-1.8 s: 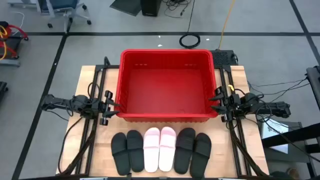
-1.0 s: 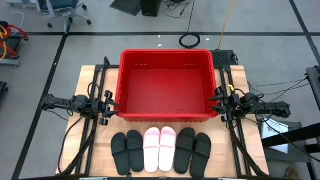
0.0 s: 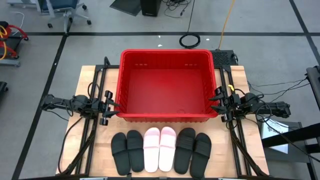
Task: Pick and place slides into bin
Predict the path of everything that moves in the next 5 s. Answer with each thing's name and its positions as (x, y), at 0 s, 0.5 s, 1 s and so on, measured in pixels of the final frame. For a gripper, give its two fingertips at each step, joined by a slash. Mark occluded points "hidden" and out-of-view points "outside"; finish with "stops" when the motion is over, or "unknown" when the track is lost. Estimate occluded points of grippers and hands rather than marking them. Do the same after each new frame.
robot's left gripper: (121, 107)/(120, 113) (121, 107)/(120, 113) (121, 107)/(120, 113) (121, 107)/(120, 113) (121, 107)/(120, 113) (121, 107)/(120, 113) (121, 107)/(120, 113) (121, 107)/(120, 113) (121, 104)/(120, 110) (114, 100)/(111, 105) (103, 92)/(97, 94)
robot's right gripper: (210, 107)/(208, 101) (210, 107)/(208, 101) (210, 107)/(208, 101) (210, 107)/(208, 101) (210, 107)/(208, 101) (210, 107)/(208, 101) (210, 107)/(208, 101) (210, 107)/(208, 101) (210, 105)/(208, 99) (227, 99)/(223, 93) (239, 91)/(234, 86)

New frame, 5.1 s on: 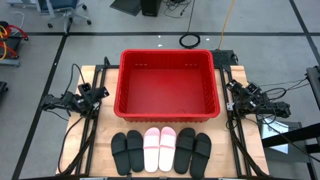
robot's left gripper: (104, 88)/(98, 90) (98, 79)/(93, 80) (94, 68)/(87, 72) (85, 64)/(77, 68) (86, 64)/(77, 68) (87, 64)/(79, 69) (93, 67)/(84, 71) (100, 71)/(92, 74) stops
robot's right gripper: (238, 88)/(233, 84) (260, 78)/(253, 73) (265, 75)/(257, 67) (268, 82)/(255, 74) (223, 137)/(215, 131) (216, 159)/(214, 152) (205, 164)/(204, 158) (196, 165)/(195, 158) (197, 158)/(196, 152) (200, 157)/(200, 152) (204, 152)/(204, 147)

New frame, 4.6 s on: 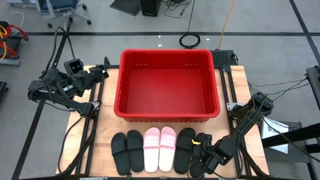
robot's left gripper: (101, 71)/(94, 75) (103, 72)/(96, 76) (104, 73)/(97, 76) (104, 78)/(96, 81) (110, 110)/(101, 113) (115, 150)/(107, 154) (120, 166)/(118, 173) (115, 156)/(115, 163) (121, 154)/(121, 160) (122, 146)/(122, 151) (124, 141)/(124, 146)
robot's right gripper: (201, 157)/(201, 152) (204, 152)/(204, 147) (199, 158)/(199, 153) (198, 160)/(199, 155) (193, 166)/(194, 161) (185, 167)/(185, 162) (176, 159)/(176, 155) (173, 148)/(173, 143) (172, 145)/(172, 141) (175, 151)/(175, 146) (175, 150)/(175, 146)

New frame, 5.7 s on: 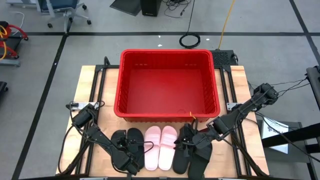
small black slide sandal: (121, 151) (119, 152) (121, 158) (122, 135) (123, 112) (124, 89) (130, 81) (139, 75) (142, 76) (141, 78) (138, 81)
robot's left gripper: (122, 141)/(122, 142) (116, 145)/(116, 145) (119, 150)/(120, 150) (126, 139)/(126, 139) (133, 110)/(133, 110) (129, 74)/(129, 74) (133, 67)/(133, 67) (143, 66)/(143, 67) (148, 65)/(148, 65) (145, 71)/(145, 71) (142, 75)/(142, 75)
robot's right gripper: (174, 149)/(174, 144) (172, 144)/(172, 140) (166, 139)/(166, 134) (162, 136)/(162, 131) (159, 129)/(159, 125) (162, 99)/(163, 96) (169, 76)/(170, 73) (178, 66)/(179, 64) (191, 60)/(191, 58) stops

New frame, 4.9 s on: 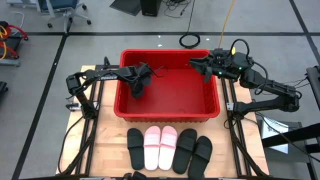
robot's left gripper: (142, 75)/(142, 75) (140, 72)/(140, 72) (139, 72)/(138, 75) (139, 68)/(138, 74) (141, 70)/(140, 76) (138, 71)/(137, 78) (149, 84)/(148, 91) (151, 87)/(150, 93) (149, 87)/(148, 93) (147, 88)/(146, 94) (140, 85)/(139, 91)
robot's right gripper: (190, 62)/(190, 59) (190, 60)/(191, 58) (190, 60)/(191, 58) (190, 60)/(191, 58) (190, 60)/(191, 58) (190, 60)/(191, 58) (188, 62)/(189, 59) (188, 63)/(189, 60) (188, 64)/(188, 62) (187, 66)/(188, 63) (185, 68)/(185, 66)

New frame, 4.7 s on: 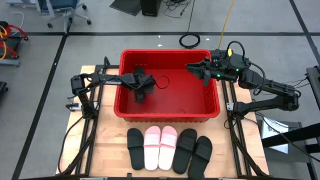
robot's left gripper: (145, 87)/(144, 93) (138, 84)/(138, 91) (147, 84)/(147, 90) (147, 87)/(147, 93) (140, 84)/(141, 90) (145, 84)/(146, 90) (147, 77)/(150, 84) (142, 80)/(144, 88) (138, 87)/(138, 96) (134, 95)/(133, 104) (136, 108)/(137, 119)
robot's right gripper: (187, 67)/(187, 65) (183, 69)/(183, 67) (180, 72)/(181, 70) (180, 72)/(181, 70) (180, 72)/(181, 69) (180, 72)/(181, 69) (181, 68)/(182, 65) (178, 66)/(179, 63) (175, 61)/(175, 59) (177, 63)/(176, 61) (176, 82)/(174, 79)

